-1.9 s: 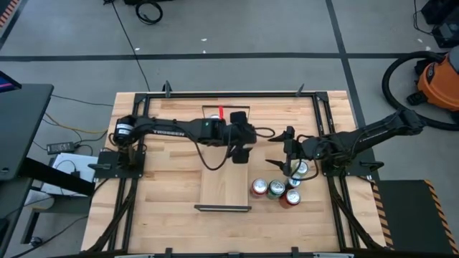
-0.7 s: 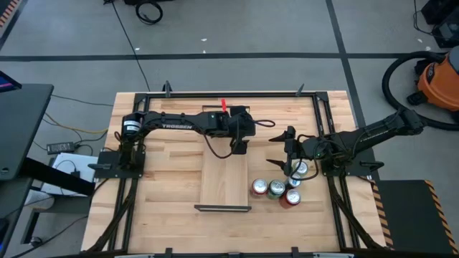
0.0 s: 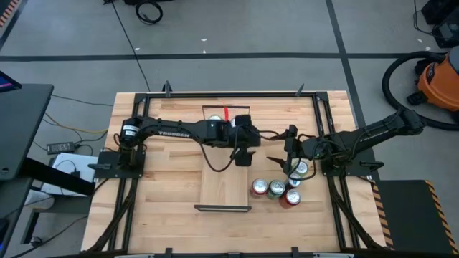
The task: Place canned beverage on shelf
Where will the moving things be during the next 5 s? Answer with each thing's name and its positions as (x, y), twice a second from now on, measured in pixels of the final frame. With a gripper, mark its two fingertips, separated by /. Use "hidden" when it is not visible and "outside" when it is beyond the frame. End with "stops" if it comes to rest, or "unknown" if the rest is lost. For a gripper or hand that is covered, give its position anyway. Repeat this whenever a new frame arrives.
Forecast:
light green can: (298, 170) (298, 170) (298, 170) (297, 169) (297, 169) (286, 159) (279, 154) (277, 153) (275, 150) stops
robot's left gripper: (255, 130)/(255, 151) (250, 144)/(251, 165) (248, 139)/(247, 160) (248, 138)/(247, 156) (245, 131)/(245, 149) (244, 130)/(245, 148) (248, 134)/(248, 153) (251, 136)/(251, 154) (247, 131)/(248, 150) (244, 135)/(245, 153) (244, 137)/(244, 155)
robot's right gripper: (267, 157)/(271, 138) (266, 163)/(269, 144) (281, 167)/(285, 149) (304, 172)/(308, 154) (307, 175)/(312, 157) (295, 156)/(301, 139) (294, 157)/(296, 140) (288, 157)/(289, 140) (276, 155)/(278, 138) (270, 154)/(274, 137) (270, 156)/(273, 141)

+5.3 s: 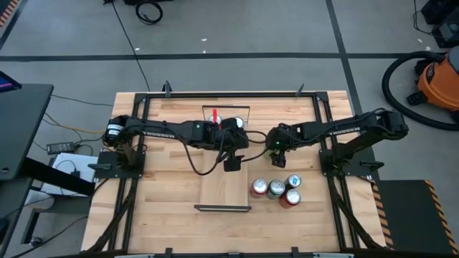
light green can: (273, 149) (266, 147) (254, 153) (245, 155) (242, 154) (240, 153) stops
robot's left gripper: (243, 137)/(244, 156) (241, 136)/(243, 155) (235, 140)/(237, 159) (222, 138)/(226, 157) (221, 141)/(225, 159) (221, 141)/(225, 159) (222, 143)/(225, 161) (223, 142)/(226, 161) (231, 142)/(234, 160) (246, 137)/(247, 155) (243, 140)/(244, 157)
robot's right gripper: (270, 155)/(273, 142) (265, 151)/(267, 137) (255, 158)/(257, 143) (243, 160)/(245, 144) (241, 161)/(242, 145) (239, 162)/(239, 146) (236, 162)/(236, 144) (234, 157)/(234, 137) (251, 157)/(253, 136) (265, 161)/(270, 141) (267, 160)/(272, 140)

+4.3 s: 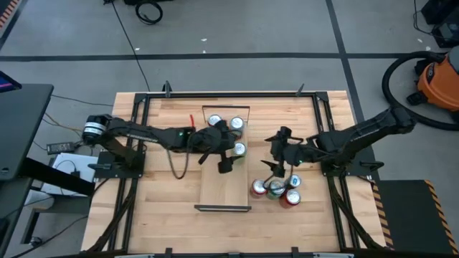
light green can: (238, 153) (238, 152) (238, 152) (235, 151) (228, 149) (217, 147) (210, 144) (211, 142) stops
robot's left gripper: (241, 137)/(244, 156) (244, 139)/(245, 156) (241, 141)/(242, 157) (238, 140)/(240, 155) (230, 136)/(232, 151) (220, 136)/(223, 151) (211, 130)/(216, 143) (213, 131)/(219, 145) (215, 131)/(220, 144) (215, 128)/(221, 145) (220, 129)/(225, 149)

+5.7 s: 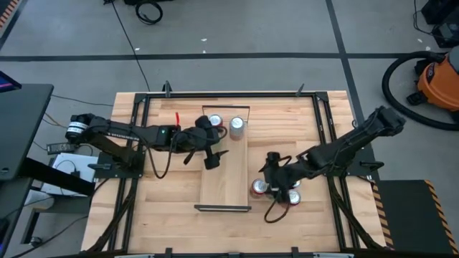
red soda can: (258, 188) (258, 188) (257, 175) (256, 162) (243, 150) (238, 143) stops
robot's right gripper: (264, 193)/(260, 173) (262, 197)/(257, 178) (259, 188)/(256, 173) (260, 169)/(261, 153) (245, 155)/(247, 140) (239, 148)/(243, 133) (238, 148)/(242, 131) (243, 144)/(247, 126) (252, 145)/(258, 129) (248, 143)/(255, 128) (244, 144)/(250, 129)

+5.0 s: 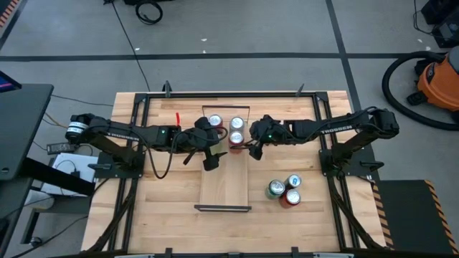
slim blue and silver can: (291, 183) (291, 183) (291, 183) (291, 183) (291, 183) (291, 183) (291, 181) (285, 173) (275, 164) (270, 162) (266, 162)
robot's left gripper: (222, 133)/(227, 152) (222, 133)/(227, 152) (226, 139)/(230, 158) (240, 147)/(242, 168) (247, 142)/(248, 163) (245, 140)/(246, 160) (245, 140)/(246, 160) (245, 140)/(246, 161) (252, 153)/(249, 173) (259, 149)/(258, 169) (265, 147)/(266, 167)
robot's right gripper: (244, 144)/(250, 129) (248, 156)/(252, 140) (266, 165)/(267, 147) (283, 169)/(284, 150) (297, 186)/(294, 167) (296, 189)/(294, 170) (296, 185)/(294, 172) (291, 177)/(289, 164) (280, 167)/(277, 155) (278, 167)/(275, 154) (276, 164)/(273, 151)

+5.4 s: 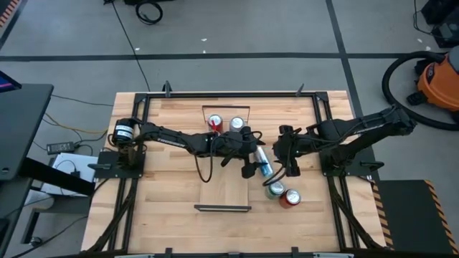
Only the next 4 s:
slim blue and silver can: (263, 161) (261, 158) (260, 154) (260, 152) (264, 152) (264, 151) (261, 146) (262, 141) (264, 139)
robot's left gripper: (265, 144)/(268, 164) (261, 146)/(262, 166) (239, 150)/(241, 169) (222, 147)/(226, 165) (222, 149)/(226, 167) (227, 149)/(232, 167) (250, 139)/(255, 157) (255, 123)/(264, 139) (261, 121)/(271, 140)
robot's right gripper: (274, 162)/(273, 150) (272, 157)/(273, 146) (262, 161)/(264, 150) (259, 162)/(264, 150) (261, 161)/(264, 151) (261, 158)/(264, 147) (261, 154)/(265, 143) (268, 144)/(276, 133) (266, 142)/(274, 131)

